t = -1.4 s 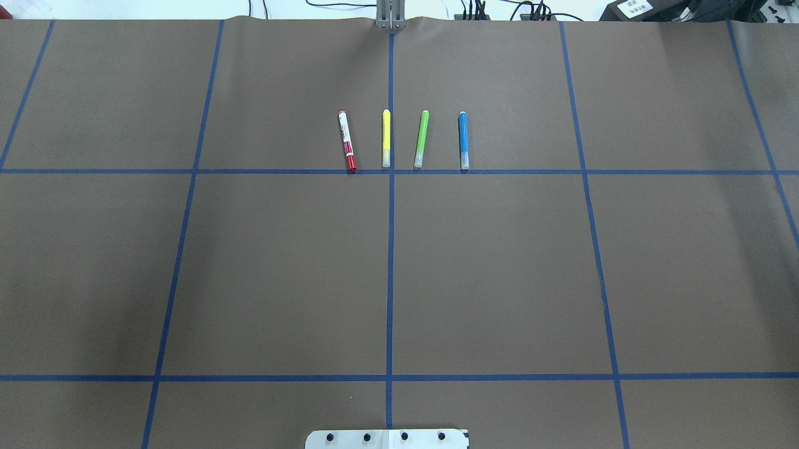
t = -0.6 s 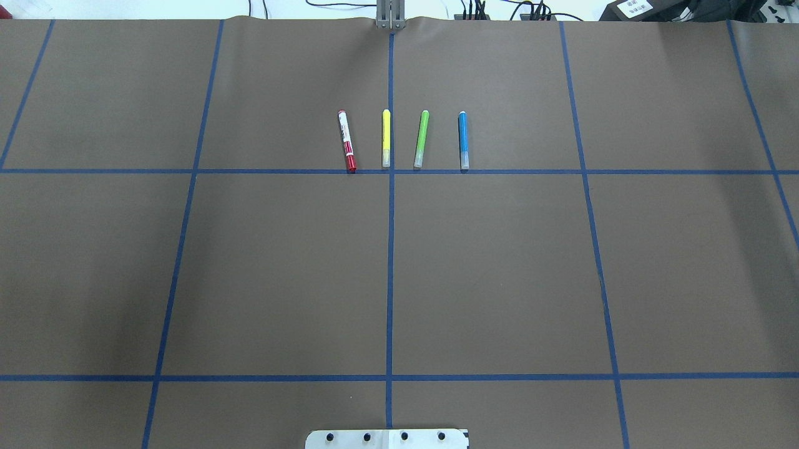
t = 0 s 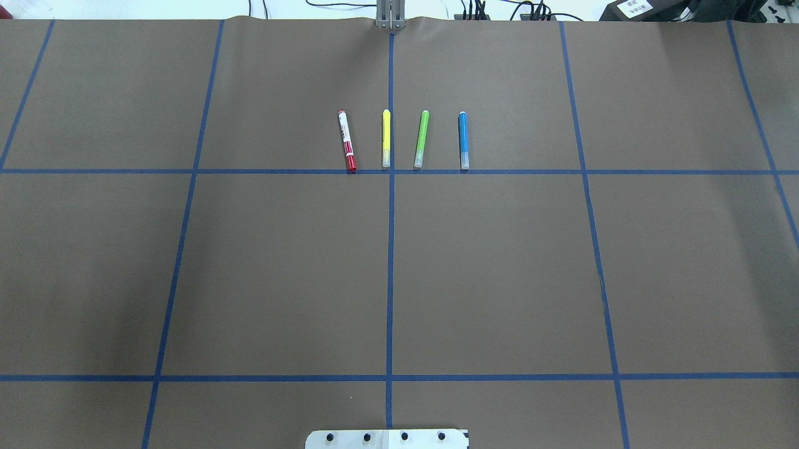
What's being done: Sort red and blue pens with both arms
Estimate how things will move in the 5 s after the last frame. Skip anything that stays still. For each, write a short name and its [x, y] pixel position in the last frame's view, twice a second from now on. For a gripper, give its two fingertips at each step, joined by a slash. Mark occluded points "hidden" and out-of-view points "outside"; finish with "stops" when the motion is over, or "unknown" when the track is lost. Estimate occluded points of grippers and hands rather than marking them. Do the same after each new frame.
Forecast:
robot's left gripper: outside outside outside outside outside [76, 93]/[125, 100] [227, 122]/[275, 125] [304, 131]/[349, 131] [327, 141]/[370, 137] [326, 148]/[366, 143] [330, 153]/[366, 148]
robot's right gripper: outside outside outside outside outside outside [757, 104]/outside [691, 100]/[738, 100] [650, 105]/[697, 105] [635, 105]/[682, 107] [632, 107]/[678, 109]

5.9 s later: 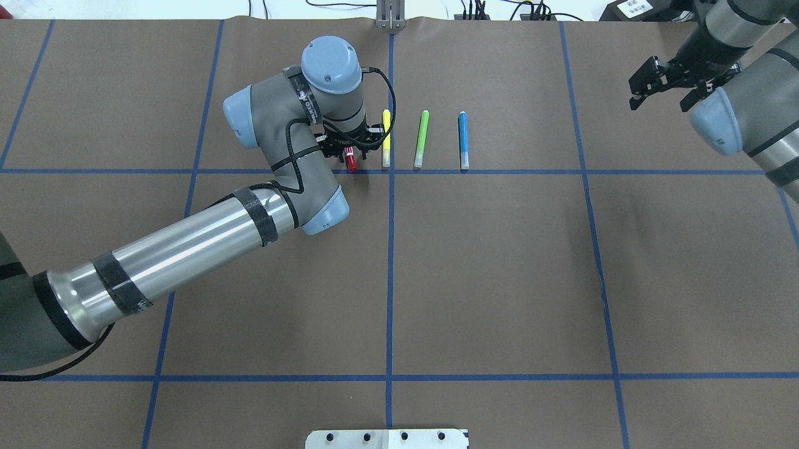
red and white pen: [347, 141] [349, 141] [348, 129] [335, 115] [283, 89] [269, 79] [258, 75] [253, 81] stops
robot's left gripper: [342, 160]/[367, 156] [350, 160]/[357, 159] [350, 151]/[358, 150] [328, 130]/[336, 128] [287, 110]/[295, 109] [271, 99]/[279, 97] [261, 96]/[269, 95] [252, 104]/[260, 103] stops
robot's right gripper: [631, 108]/[678, 110] [632, 109]/[678, 110] [631, 108]/[678, 109] [579, 112]/[626, 115] [512, 127]/[556, 132] [478, 138]/[521, 140] [466, 149]/[507, 148] [461, 150]/[501, 148] [455, 152]/[493, 149] [452, 159]/[487, 156] [452, 161]/[484, 158]

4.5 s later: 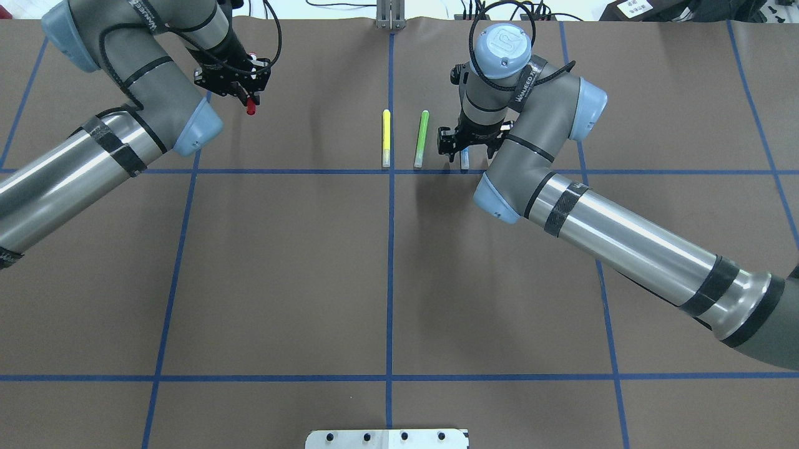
red and white pen: [252, 84] [252, 84] [252, 84] [252, 84] [241, 83] [194, 77] [120, 67] hidden hidden hidden hidden
blue pen: [463, 141] [463, 141] [467, 141] [469, 136] [489, 118] [549, 107] [636, 108] [712, 136] [784, 170] hidden hidden
robot's left gripper: [251, 105]/[259, 104] [250, 106]/[259, 104] [250, 106]/[259, 104] [250, 106]/[259, 104] [246, 103]/[254, 102] [201, 100]/[210, 100] [118, 89]/[127, 90] [16, 79]/[26, 82] outside outside outside
robot's right gripper: [452, 159]/[487, 156] [452, 161]/[484, 158] [458, 162]/[480, 160] [463, 160]/[471, 160] [469, 139]/[477, 138] [550, 131]/[558, 129] [645, 134]/[654, 131] [715, 162]/[724, 159] outside outside outside

